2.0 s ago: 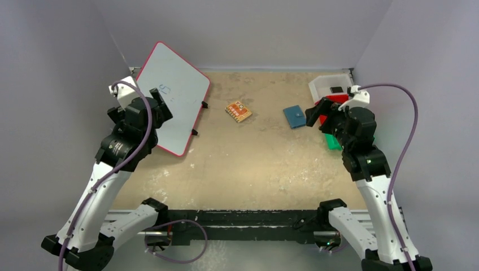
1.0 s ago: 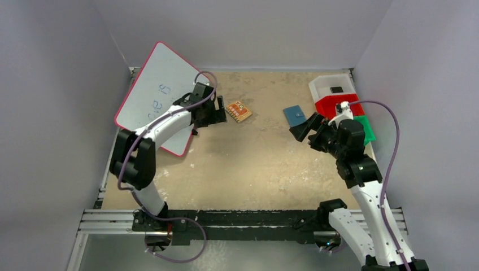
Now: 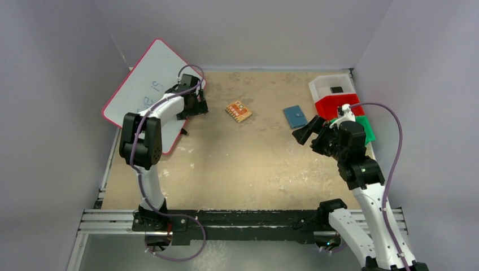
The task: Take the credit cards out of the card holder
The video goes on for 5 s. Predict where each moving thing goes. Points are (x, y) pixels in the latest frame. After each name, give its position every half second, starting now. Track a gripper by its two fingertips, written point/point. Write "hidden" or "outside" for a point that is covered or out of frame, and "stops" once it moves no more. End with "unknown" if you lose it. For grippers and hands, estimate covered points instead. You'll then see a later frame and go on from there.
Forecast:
red-framed whiteboard: (156, 97) (151, 93) (150, 92) (142, 91) (139, 90) stops
blue card holder: (295, 117) (295, 117) (295, 117) (295, 117) (295, 117) (295, 117) (295, 117) (289, 117) (280, 120) (252, 160) (234, 175)
robot's left gripper: (186, 118)/(203, 113) (182, 116)/(199, 111) (187, 111)/(204, 106) (182, 111)/(199, 106) (177, 112)/(193, 109) (175, 113)/(192, 110) (182, 111)/(200, 107) (172, 135)/(191, 131) (170, 141)/(190, 137) stops
robot's right gripper: (294, 132)/(312, 140) (294, 132)/(312, 140) (294, 134)/(311, 142) (296, 134)/(314, 142) (296, 134)/(315, 142) (307, 124)/(328, 134) (317, 106)/(336, 118) (294, 105)/(310, 111) (274, 114)/(285, 114) (247, 158)/(257, 157) (234, 143)/(255, 142)

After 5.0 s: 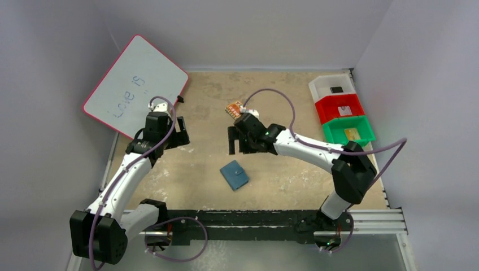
small orange spiral notebook: (239, 112) (239, 112) (239, 112) (239, 112) (239, 112) (239, 112) (239, 112) (235, 112) (226, 112) (216, 111) (213, 111)
white, red and green bin tray: (341, 111) (341, 111) (341, 111) (341, 111) (339, 112) (331, 115) (309, 118) (288, 122) (274, 125) (262, 128) (259, 130)
black card: (337, 90) hidden hidden hidden hidden hidden (285, 98) (267, 104) (250, 112) (236, 119) (233, 121)
silver card: (345, 111) hidden hidden hidden hidden hidden (309, 116) hidden hidden hidden hidden
robot's right gripper: (232, 150)/(252, 148) (310, 90)/(328, 103) (322, 89)/(333, 101) (324, 91)/(332, 102) (321, 99)/(327, 107) (312, 106)/(319, 113) (284, 113)/(293, 119) (264, 119)/(274, 123) (249, 127)/(259, 130) (237, 137)/(248, 138) (235, 138)/(251, 137)

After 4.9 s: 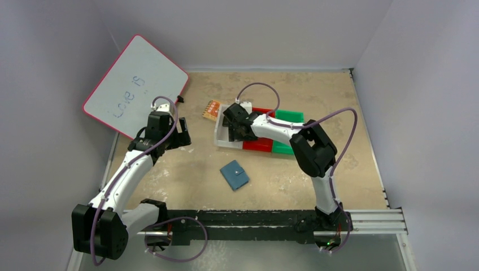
robot's left gripper: (170, 142)/(190, 138) (170, 142)/(190, 138) (171, 143)/(190, 139) (185, 151)/(200, 144) (200, 163)/(212, 157) (208, 170)/(221, 166) (212, 169)/(224, 164) (217, 173)/(227, 169) stops
robot's right gripper: (235, 139)/(250, 138) (234, 126)/(255, 125) (234, 166)/(249, 164) (227, 171)/(238, 168) (236, 172)/(241, 171) (238, 173)/(241, 172) (236, 167)/(244, 166) (235, 169)/(244, 168) (235, 171)/(245, 169) (237, 171)/(243, 170) (243, 170)/(243, 170)

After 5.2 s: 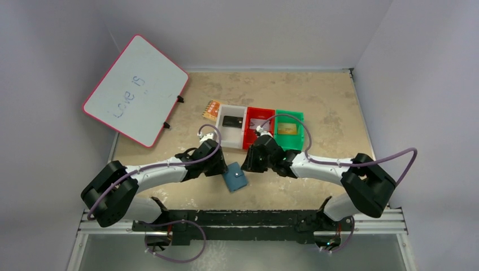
robot's right gripper: (242, 168)/(245, 168) (232, 172)/(240, 170) (237, 171)/(240, 170) (237, 171)/(238, 170) (249, 169)/(249, 169) (233, 172)/(241, 170) (236, 172)/(244, 171) (240, 171)/(242, 170) (245, 171)/(252, 172) (252, 169)/(263, 170) (258, 171)/(260, 171)

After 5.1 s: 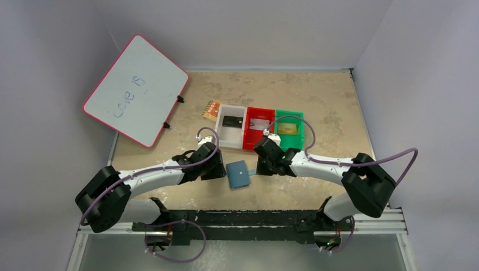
robot's left gripper: (216, 175)/(225, 173) (205, 166)/(224, 161) (199, 161)/(219, 154) (197, 164)/(217, 157) (207, 167)/(225, 162) (232, 164)/(248, 163) (245, 173)/(256, 173) (244, 179)/(250, 179) (244, 179)/(249, 179) (241, 178)/(247, 178) (230, 170)/(243, 170)
robot's right gripper: (258, 171)/(258, 171) (249, 165)/(249, 165) (239, 169)/(239, 169) (235, 168)/(235, 168) (262, 174)/(262, 174) (268, 181)/(268, 181) (269, 182)/(269, 182) (264, 171)/(271, 175) (259, 165)/(261, 166) (253, 174)/(253, 174) (253, 176)/(253, 176)

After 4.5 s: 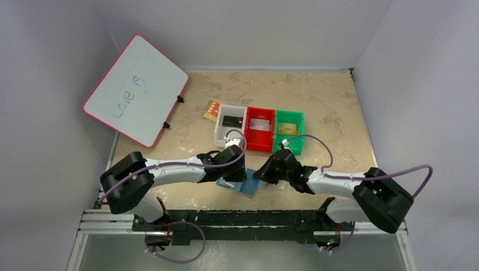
robot's left gripper: (240, 178)/(246, 178) (230, 170)/(243, 170) (226, 172)/(239, 172) (227, 175)/(239, 175) (223, 172)/(238, 173) (229, 176)/(240, 177) (245, 181)/(253, 182) (245, 183)/(249, 184) (242, 181)/(246, 181) (226, 170)/(237, 171) (229, 176)/(235, 177)
robot's right gripper: (253, 175)/(253, 175) (253, 176)/(253, 176) (252, 176)/(252, 176) (252, 176)/(252, 176) (252, 176)/(252, 176) (252, 176)/(252, 176) (255, 167)/(258, 169) (257, 164)/(257, 164) (249, 173)/(249, 173) (250, 175)/(250, 175) (247, 174)/(248, 174)

